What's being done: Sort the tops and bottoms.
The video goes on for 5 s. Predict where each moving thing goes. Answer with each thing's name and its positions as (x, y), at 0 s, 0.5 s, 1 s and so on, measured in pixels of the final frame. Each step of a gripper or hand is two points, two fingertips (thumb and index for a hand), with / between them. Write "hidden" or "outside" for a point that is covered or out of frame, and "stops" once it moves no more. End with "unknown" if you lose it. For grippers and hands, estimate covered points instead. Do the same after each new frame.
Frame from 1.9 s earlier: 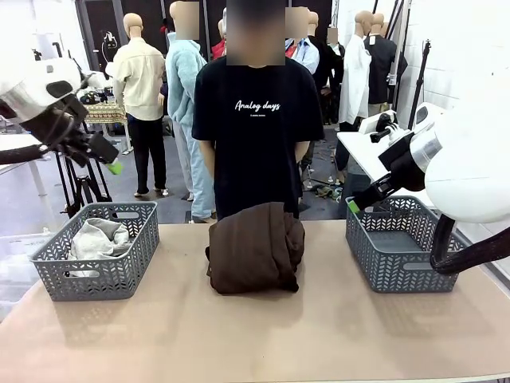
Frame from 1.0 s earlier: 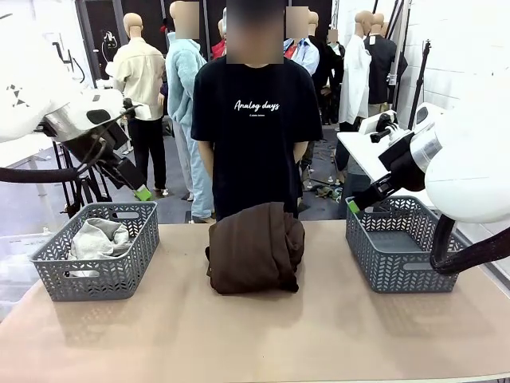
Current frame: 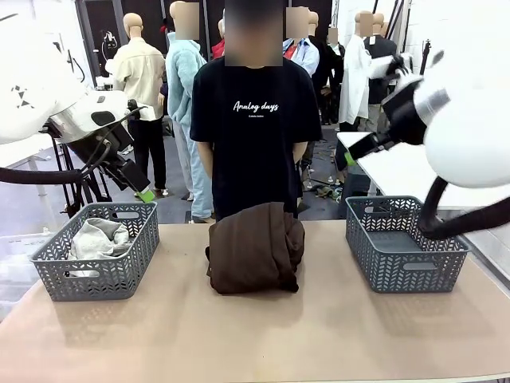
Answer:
robot's right gripper: (379, 144)/(344, 155) (304, 159)/(273, 168) (284, 188)/(255, 198) (285, 183)/(255, 193) (281, 182)/(247, 187) (265, 200)/(232, 205) (260, 204)/(227, 209) (269, 207)/(236, 209) (272, 217)/(240, 218) (270, 221)/(238, 221) (261, 223)/(245, 224)

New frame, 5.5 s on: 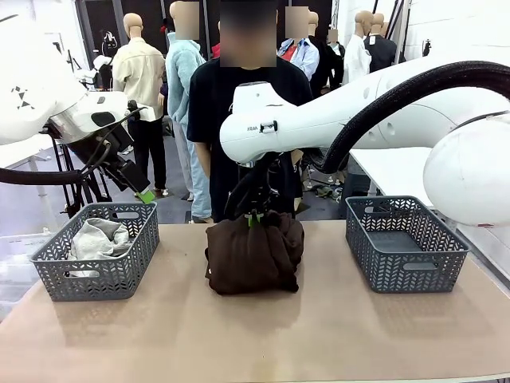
brown garment: (255, 252) (256, 232) (259, 211) (261, 206) (264, 176) (273, 159) stops
hand on the right: outside outside outside outside outside outside outside outside outside (354, 178)/(365, 187) (367, 167)/(378, 179)
robot's right gripper: (256, 225)/(251, 225) (256, 214)/(252, 214) (266, 148)/(261, 148) (265, 166)/(260, 166) (276, 96)/(271, 95) (270, 77)/(265, 76) stops

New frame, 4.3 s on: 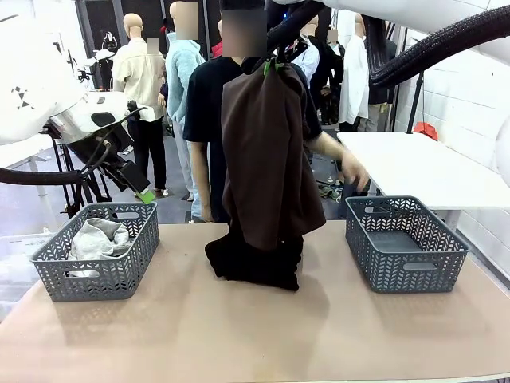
brown garment: (269, 159) (269, 159) (269, 159) (270, 157) (301, 132) (327, 124) (338, 137) (348, 149) (370, 148) (390, 146) (395, 142)
hand on the right: (349, 183)/(359, 191) (362, 171)/(373, 182) (375, 160)/(386, 174) (380, 155)/(390, 170) (376, 155)/(386, 170) (374, 154)/(383, 168) (374, 153)/(383, 166) (375, 152)/(382, 164) (331, 186)/(336, 195) (292, 210)/(295, 216) (293, 211)/(296, 217)
robot's right gripper: (273, 74)/(267, 73) (273, 74)/(267, 73) (273, 74)/(267, 73) (273, 74)/(267, 73) (310, 38)/(304, 36) (356, 29)/(351, 28) (347, 28)/(341, 27) (368, 68)/(363, 67) (399, 77)/(394, 75) (408, 67)/(403, 65) (411, 69)/(406, 68)

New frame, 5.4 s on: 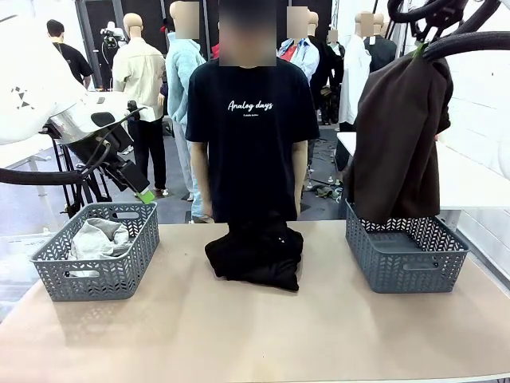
brown garment: (399, 140) (404, 152) (386, 186) (385, 194) (387, 195) (390, 206) (393, 218) (395, 229) (396, 226) stops
robot's right gripper: (425, 55)/(420, 54) (416, 76)/(411, 75) (395, 125)/(390, 124) (395, 143)/(389, 142) (399, 140)/(394, 140) (416, 175)/(411, 174) (397, 195)/(391, 194) (405, 208)/(400, 208) (404, 199)/(395, 199) (409, 177)/(382, 173) (416, 168)/(382, 161)

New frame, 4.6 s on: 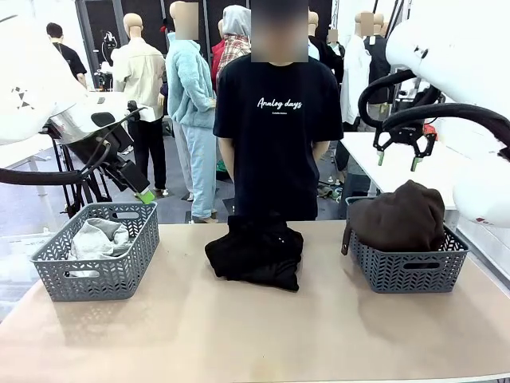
robot's right gripper: (411, 172)/(382, 167) (416, 168)/(382, 162) (417, 168)/(382, 162) (417, 168)/(382, 162) (417, 168)/(382, 162) (417, 168)/(382, 162) (417, 168)/(382, 162) (415, 168)/(381, 162) (402, 136)/(371, 136) (393, 120)/(381, 119) (379, 129)/(365, 133)

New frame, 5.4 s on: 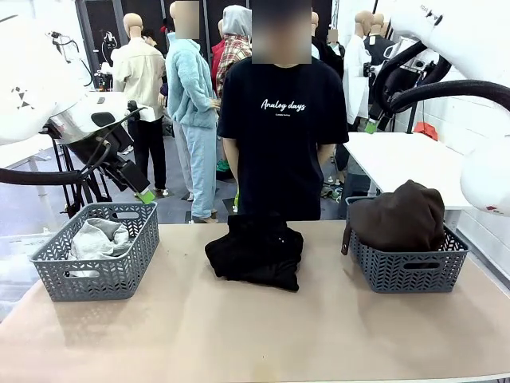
robot's left gripper: (149, 200)/(127, 188) (149, 200)/(127, 188) (149, 200)/(127, 188) (149, 200)/(127, 188) (149, 200)/(127, 188) (149, 200)/(127, 188) (149, 200)/(127, 188) (149, 200)/(127, 188) (149, 200)/(127, 188) (159, 194)/(134, 176) (228, 205)/(204, 189)
robot's right gripper: (381, 129)/(368, 132) (398, 110)/(383, 112) (430, 121)/(416, 118) (431, 170)/(422, 164) (432, 162)/(423, 157) (455, 194)/(434, 191) (446, 209)/(427, 219) (433, 173)/(412, 183) (429, 165)/(408, 175) stops

